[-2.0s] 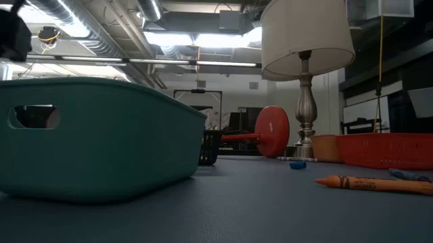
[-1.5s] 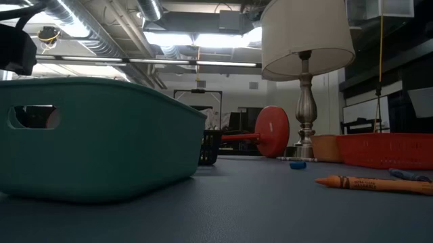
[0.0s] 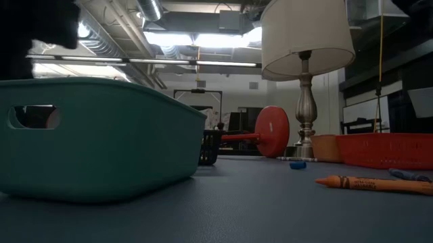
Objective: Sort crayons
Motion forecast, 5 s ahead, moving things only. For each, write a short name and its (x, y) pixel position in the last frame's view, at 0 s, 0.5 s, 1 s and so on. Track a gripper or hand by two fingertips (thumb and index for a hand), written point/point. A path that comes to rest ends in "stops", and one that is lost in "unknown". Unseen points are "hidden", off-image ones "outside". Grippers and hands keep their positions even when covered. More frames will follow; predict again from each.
robot's left gripper: (14, 124)/(14, 124) (128, 87)/(128, 87) (165, 87)/(165, 87) (158, 91)/(158, 91) stops
robot's right gripper: outside (365, 42)/(353, 50) (311, 65)/(308, 69) (284, 82)/(286, 84) (277, 92)/(282, 93) (279, 120)/(284, 119) (282, 148)/(287, 145) (281, 153)/(286, 149) (282, 151)/(287, 147) (285, 155)/(291, 152) (286, 160)/(291, 158)

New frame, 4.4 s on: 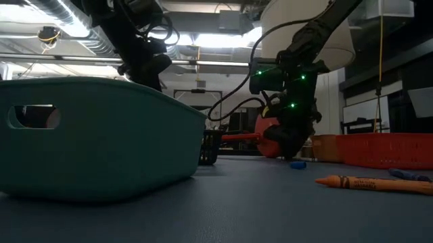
pale gray crayon: (298, 159) (298, 159) (298, 159) (298, 159) (306, 140) (313, 73) (384, 19) hidden hidden hidden hidden
robot's left gripper: (158, 93)/(161, 93) (158, 93)/(161, 93) (158, 93)/(161, 93) (158, 93)/(161, 93) (158, 93)/(161, 93) (158, 93)/(161, 93) (156, 94)/(159, 95) (160, 93)/(162, 93) (168, 89)/(169, 88) (99, 80)/(97, 73) outside
robot's right gripper: (285, 154)/(290, 150) (286, 159)/(291, 157) (289, 161)/(290, 161) (289, 158)/(289, 158) (290, 143)/(290, 143) (293, 65)/(293, 66) (380, 6)/(378, 8) outside outside outside outside

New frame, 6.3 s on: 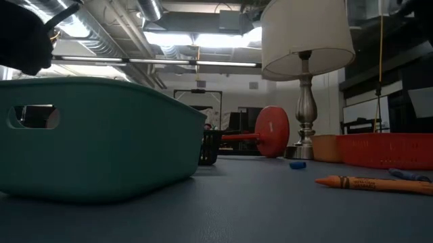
robot's left gripper: outside outside outside outside (84, 83)/(84, 82) (172, 92)/(172, 92) (174, 104)/(174, 104) (161, 110)/(162, 111) stops
robot's right gripper: outside outside outside outside (432, 73)/(402, 73) (374, 74)/(357, 73) (329, 78)/(320, 80) (322, 66)/(313, 77) (393, 135)/(370, 138) (378, 168)/(360, 162) (376, 171)/(359, 164)

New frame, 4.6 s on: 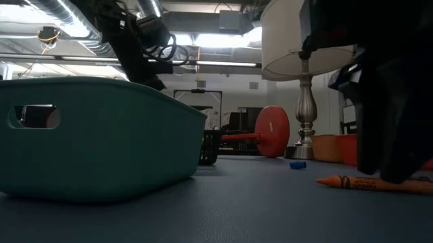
orange crayon: (379, 184) (379, 184) (383, 187) (383, 187) (384, 188) (388, 195) (394, 205) (397, 212) (399, 215) stops
orange crayon: hidden hidden hidden hidden hidden (385, 182) (388, 184) (378, 166) (352, 128) (341, 96) (362, 119)
human hand: outside outside outside outside outside outside outside outside outside (197, 97)/(201, 101) (261, 101)/(265, 104)
robot's left gripper: (159, 110)/(160, 112) (159, 110)/(160, 112) (159, 110)/(161, 112) (159, 110)/(161, 112) (159, 110)/(161, 112) (159, 110)/(161, 112) (159, 110)/(161, 112) (160, 107)/(161, 108) (151, 82)/(152, 83) (141, 74)/(140, 71) (132, 64)/(129, 59)
robot's right gripper: (375, 167)/(358, 161) (380, 175)/(363, 167) (394, 183)/(373, 175) (388, 167)/(369, 161) (388, 171)/(370, 164) (382, 170)/(365, 162) (384, 184)/(375, 178) (371, 175)/(369, 174) (335, 119)/(335, 118) (335, 92)/(335, 91) (361, 114)/(361, 114)

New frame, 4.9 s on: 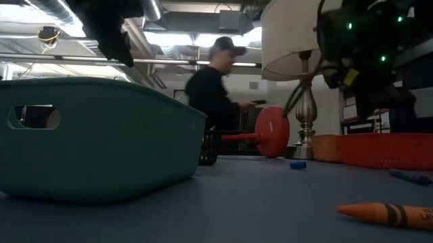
orange crayon: (363, 117) (361, 125) (358, 127) hidden hidden hidden hidden hidden hidden hidden hidden
human hand: (253, 102)/(256, 105) (318, 101)/(322, 104) (394, 98)/(398, 102) outside outside outside outside outside outside outside outside
robot's left gripper: (133, 66)/(131, 61) (110, 51)/(106, 43) (52, 67)/(46, 56) outside outside outside (3, 187)/outside outside outside (45, 121)/(45, 121) (141, 111)/(141, 111)
robot's right gripper: (360, 113)/(360, 113) (361, 122)/(361, 121) (356, 123)/(355, 122) (357, 126)/(354, 120) (351, 127)/(349, 121) (350, 127)/(348, 121) (350, 127)/(348, 121) (350, 127)/(348, 121) (352, 122)/(349, 116) (343, 111)/(341, 109) (317, 101)/(316, 104)

